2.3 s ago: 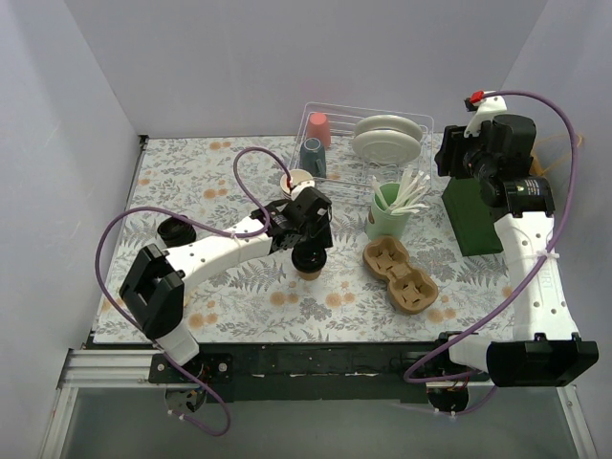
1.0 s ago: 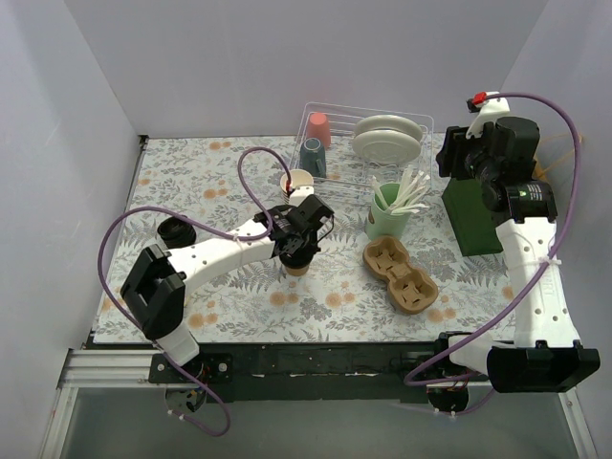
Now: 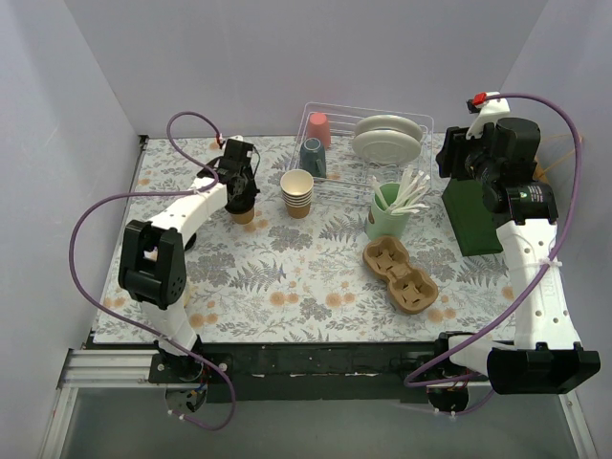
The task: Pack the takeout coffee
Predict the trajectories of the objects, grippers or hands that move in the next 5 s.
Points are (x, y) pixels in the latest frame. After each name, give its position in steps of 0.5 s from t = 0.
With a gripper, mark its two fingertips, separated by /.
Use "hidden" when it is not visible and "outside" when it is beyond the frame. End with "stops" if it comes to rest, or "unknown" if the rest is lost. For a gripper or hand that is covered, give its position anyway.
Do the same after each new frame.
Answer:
green paper bag: (486, 195) (486, 195) (486, 195) (486, 195) (486, 195) (486, 195) (486, 196) (495, 171) (477, 134) (384, 169) (303, 207)
robot's left gripper: (246, 193)/(249, 193) (236, 189)/(262, 183) (229, 180)/(262, 176) (230, 212)/(261, 210) (231, 211)/(262, 210) (231, 211)/(262, 210) (230, 211)/(261, 210) (227, 211)/(259, 209) (226, 209)/(258, 206) (206, 178)/(241, 168) (192, 188)/(228, 172)
robot's right gripper: (439, 155)/(459, 153) (439, 155)/(460, 153) (459, 138)/(482, 136) (469, 141)/(496, 140) (478, 124)/(516, 123) (476, 148)/(510, 147) (482, 164)/(493, 164) (500, 145)/(500, 145) (478, 89)/(478, 89) (409, 86)/(409, 86) (312, 191)/(312, 191)

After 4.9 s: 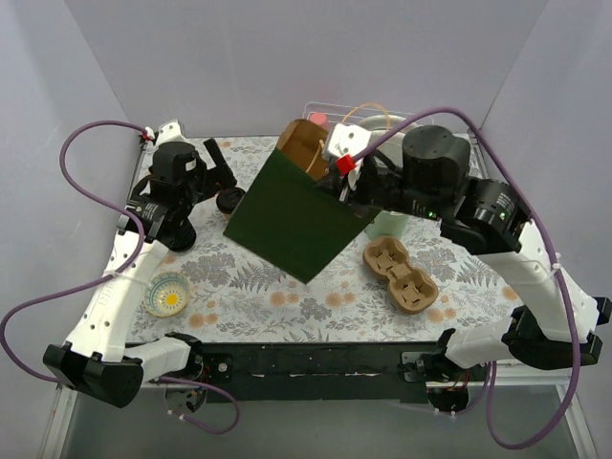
green paper bag: (301, 200) (313, 238) (324, 258) (312, 261) (305, 260) stops
robot's left gripper: (194, 185)/(229, 170) (188, 194)/(224, 178) (195, 205)/(231, 191) (194, 206)/(230, 193) (194, 206)/(229, 193) (202, 205)/(238, 194) (202, 204)/(238, 195) (204, 212)/(240, 203) (206, 219)/(240, 210) stops
robot's right gripper: (316, 182)/(316, 182) (306, 238)/(306, 238) (310, 256)/(310, 256) (300, 265)/(300, 265) (295, 273)/(295, 256) (299, 258)/(306, 231) (355, 214)/(378, 204) (401, 246)/(415, 250) (406, 260)/(419, 275) (402, 264)/(415, 283) (400, 265)/(412, 283)

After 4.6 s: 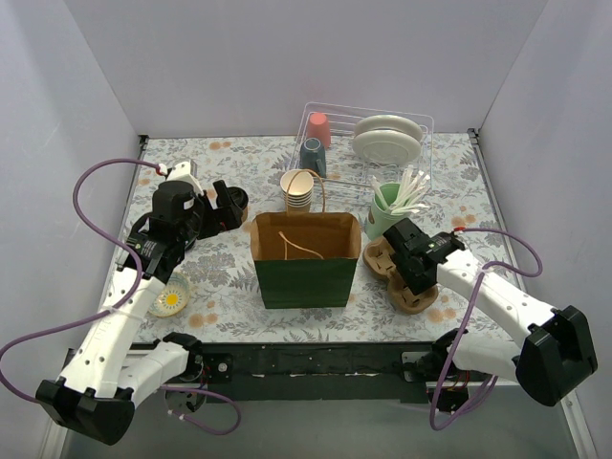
brown cardboard cup carrier: (400, 274) (400, 274) (400, 274) (402, 272) (404, 270) (405, 268) (407, 264) (409, 257) (409, 232) (371, 209) (337, 198)
robot's right gripper: (401, 265)/(413, 284) (399, 263)/(410, 281) (398, 264)/(408, 279) (401, 264)/(408, 276) (403, 261)/(411, 272) (403, 262)/(412, 273) (403, 262)/(411, 271) (410, 251)/(419, 259) (414, 221)/(424, 227) (381, 185)/(390, 189) (330, 198)/(336, 201)

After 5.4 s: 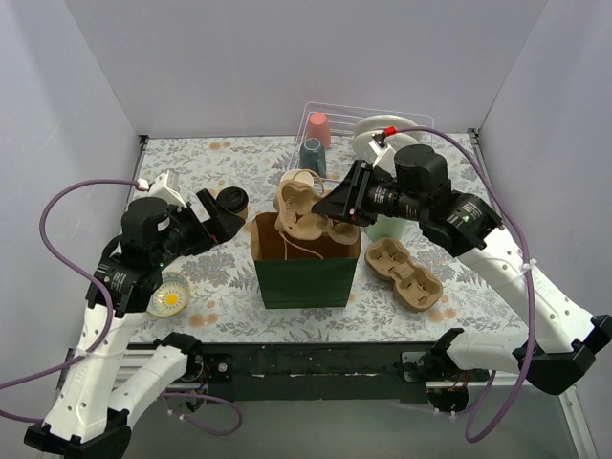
brown cardboard cup carrier: (317, 213) (320, 211) (315, 211) (309, 217) (309, 226) (311, 231) (309, 237) (311, 240) (314, 244) stops
robot's left gripper: (214, 231)/(243, 218) (225, 233)/(248, 216) (228, 237)/(251, 220) (230, 239)/(253, 223) (235, 238)/(253, 225) (238, 241)/(255, 229) (247, 238)/(258, 231) (251, 237)/(258, 233) (253, 237)/(261, 232) (252, 236)/(264, 228) (258, 233)/(265, 228)
robot's right gripper: (314, 207)/(322, 210) (320, 203)/(328, 209) (314, 207)/(323, 214) (303, 215)/(311, 222) (308, 220)/(317, 226) (307, 226)/(316, 232) (305, 230)/(316, 235) (306, 235)/(317, 239) (308, 241)/(319, 245) stops

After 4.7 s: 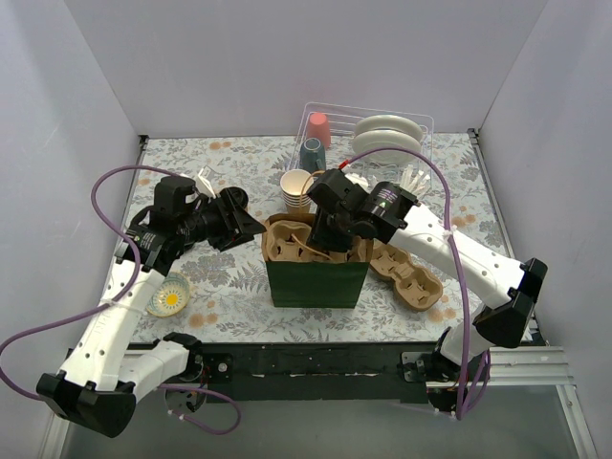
green paper bag: (316, 260) (316, 260) (316, 260) (316, 262) (317, 264) (315, 264) (316, 264) (316, 264) (316, 264) (312, 259) (305, 268)
brown cardboard cup carrier: (315, 246) (316, 247) (316, 252) (315, 260) (314, 265) hidden hidden hidden hidden hidden hidden
robot's left gripper: (254, 235)/(265, 228) (259, 233)/(266, 228) (264, 233)/(265, 232) (265, 235)/(266, 234) (264, 238)/(265, 238) (262, 241)/(263, 241) (259, 239)/(262, 237) (252, 235)/(266, 226) (261, 234)/(268, 230) (262, 223)/(263, 223) (245, 226)/(266, 215)
robot's right gripper: (311, 242)/(322, 245) (312, 244)/(324, 247) (314, 247)/(326, 250) (314, 257)/(326, 260) (315, 264)/(326, 266) (306, 259)/(327, 263) (313, 243)/(331, 246) (327, 213)/(345, 214) (358, 223)/(376, 223) (359, 225)/(359, 225) (349, 234)/(349, 234)

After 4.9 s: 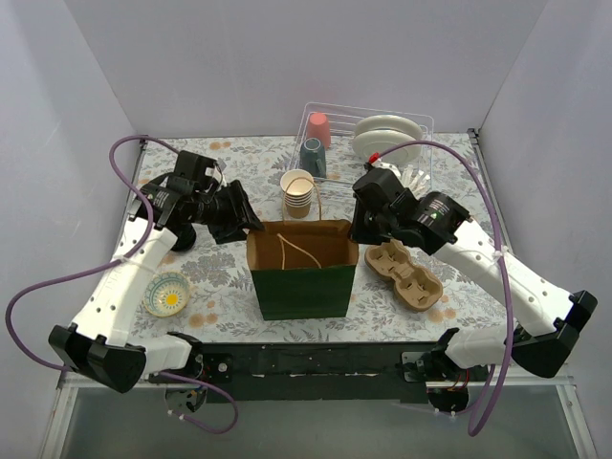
brown coffee cup with black lid: hidden (232, 205) (232, 205) (232, 205) (232, 205) (232, 205) (233, 205) (233, 206) (235, 200) (245, 173) (265, 142)
green paper bag: (303, 269) (309, 265) (324, 279) (324, 275) (320, 261) (317, 251) stops
robot's left gripper: (248, 236)/(264, 227) (227, 205)/(261, 186) (213, 213)/(247, 193) (215, 226)/(250, 209) (216, 216)/(248, 202) (213, 197)/(241, 184) (217, 201)/(244, 190) (219, 201)/(241, 193) (219, 196)/(241, 188) (227, 166)/(249, 154) (237, 132)/(258, 125)
robot's right gripper: (350, 234)/(350, 234) (352, 230)/(352, 230) (371, 245)/(371, 245) (368, 251)/(368, 251) (364, 250)/(378, 247) (375, 247)/(394, 243) (373, 246)/(392, 241) (373, 244)/(393, 240) (379, 240)/(399, 236) (370, 239)/(390, 236) (365, 228)/(386, 225)

